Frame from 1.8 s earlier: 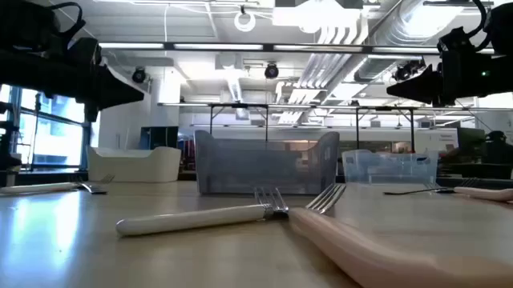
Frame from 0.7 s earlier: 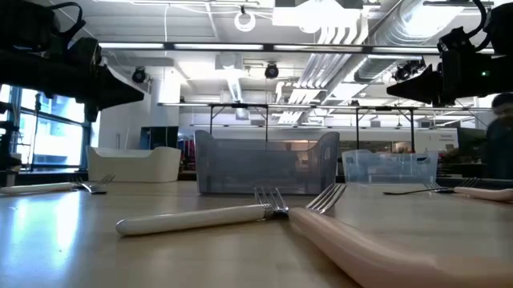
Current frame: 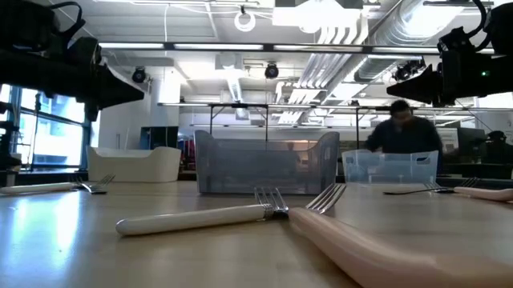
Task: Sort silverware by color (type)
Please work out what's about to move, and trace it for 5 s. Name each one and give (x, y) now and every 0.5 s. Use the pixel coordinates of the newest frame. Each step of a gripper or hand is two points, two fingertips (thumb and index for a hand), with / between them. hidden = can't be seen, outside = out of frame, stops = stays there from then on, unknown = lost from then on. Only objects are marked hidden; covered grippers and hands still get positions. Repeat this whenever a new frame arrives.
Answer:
human hand: outside outside outside outside outside (29, 14)/(72, 70) (22, 140)/(58, 162) (2, 206)/(13, 227) outside outside outside
robot's left gripper: (145, 95)/(145, 95) (147, 69)/(147, 69) (182, 65)/(182, 65) (235, 104)/(235, 104) (248, 134)/(248, 134) (254, 157)/(252, 159) (248, 171)/(245, 174) (240, 182)/(237, 185) (218, 186)/(217, 186) (222, 173)/(221, 173) (229, 182)/(226, 183)

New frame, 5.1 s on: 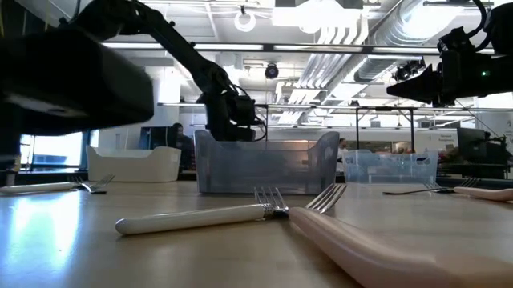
pink-handled fork: hidden hidden (252, 110) (273, 102) (274, 144) (284, 138) (281, 144) (277, 143) (277, 166) (276, 176) (275, 184)
robot's left gripper: (229, 183)/(226, 184) (228, 182)/(228, 182) (235, 113)/(235, 113) (244, 128)/(244, 128) (257, 149)/(257, 149) (263, 146)/(263, 145) (260, 150)/(259, 150) (259, 151)/(259, 151) (255, 170)/(255, 170) (251, 182)/(250, 182) (263, 168)/(254, 168)

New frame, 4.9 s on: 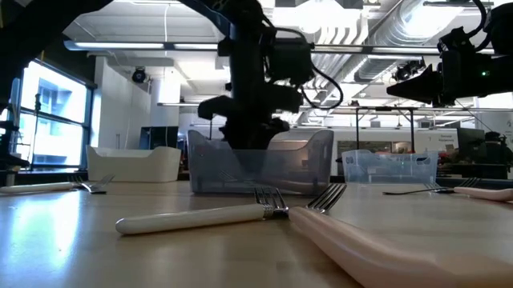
all-metal fork: (431, 189) (431, 189) (431, 189) (431, 189) (431, 189) (431, 189) (431, 189) (431, 189) (427, 184) (403, 156) (382, 134)
robot's left gripper: (260, 173)/(251, 172) (274, 139)/(272, 138) (267, 73)/(267, 73) (211, 90)/(211, 90) (189, 100)/(189, 100) (189, 100)/(189, 100) (189, 101)/(189, 101) (188, 106)/(188, 106) (187, 111)/(187, 111) stops
robot's right gripper: (387, 92)/(387, 92) (387, 92)/(387, 92) (387, 93)/(387, 93) (386, 87)/(386, 87) (386, 81)/(386, 81) (382, 125)/(382, 125) (406, 160)/(406, 160) (436, 189)/(427, 187) (439, 197)/(438, 197) (407, 158)/(406, 158) (383, 130)/(383, 130)

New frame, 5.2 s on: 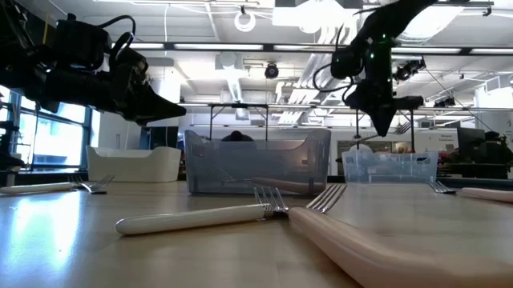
all-metal fork: (380, 134) (382, 154) (386, 154) (390, 160) (389, 170) (385, 176) (380, 175) (380, 176) (383, 176) stops
clear bluish bin: (390, 167) (390, 167) (390, 167) (394, 168) (392, 168) (384, 167) (378, 166) (380, 168) (383, 168) stops
robot's right gripper: (381, 138)/(381, 138) (382, 157)/(382, 157) (387, 155)/(387, 155) (390, 165)/(389, 165) (389, 174)/(389, 174) (387, 178)/(383, 177) (379, 164)/(371, 161) (399, 158)/(399, 158) (430, 152)/(430, 152) (424, 142)/(424, 142) (401, 155)/(401, 155)

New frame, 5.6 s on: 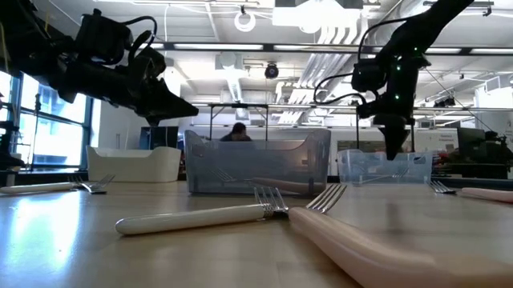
robot's left gripper: (199, 112)/(199, 112) (198, 112)/(198, 112) (197, 115)/(197, 115) (193, 126)/(193, 126) (192, 128)/(192, 128) (193, 126)/(193, 126) (194, 125)/(194, 125) (193, 123)/(193, 123) (174, 112)/(174, 112) (136, 115)/(136, 115) (115, 115)/(115, 115)
robot's right gripper: (389, 159)/(389, 159) (364, 130)/(364, 130) (341, 125)/(341, 125) (324, 157)/(324, 157) (321, 136)/(321, 136) (344, 102)/(344, 102) (332, 133)/(332, 133) (326, 123)/(326, 123) (338, 90)/(338, 90) (312, 92)/(312, 92) (315, 96)/(315, 96)

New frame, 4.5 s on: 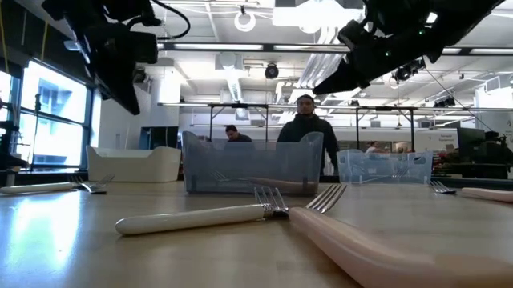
white-handled fork: (204, 217) (204, 217) (204, 217) (204, 217) (204, 217) (204, 217) (204, 217) (204, 217) (202, 211) (187, 168) (170, 115)
pink-handled fork: (385, 252) (385, 252) (385, 252) (385, 252) (385, 252) (385, 252) (385, 252) (385, 252) (388, 251) (369, 244) (345, 235)
robot's left gripper: (136, 115)/(136, 115) (115, 115)/(115, 115) (186, 96)/(186, 96) (226, 114)/(228, 112) (217, 144)/(226, 128) (229, 184)/(246, 175) (236, 193)/(259, 183) (220, 220)/(237, 224) (191, 228)/(194, 234) (160, 200)/(160, 202) (153, 129)/(153, 128)

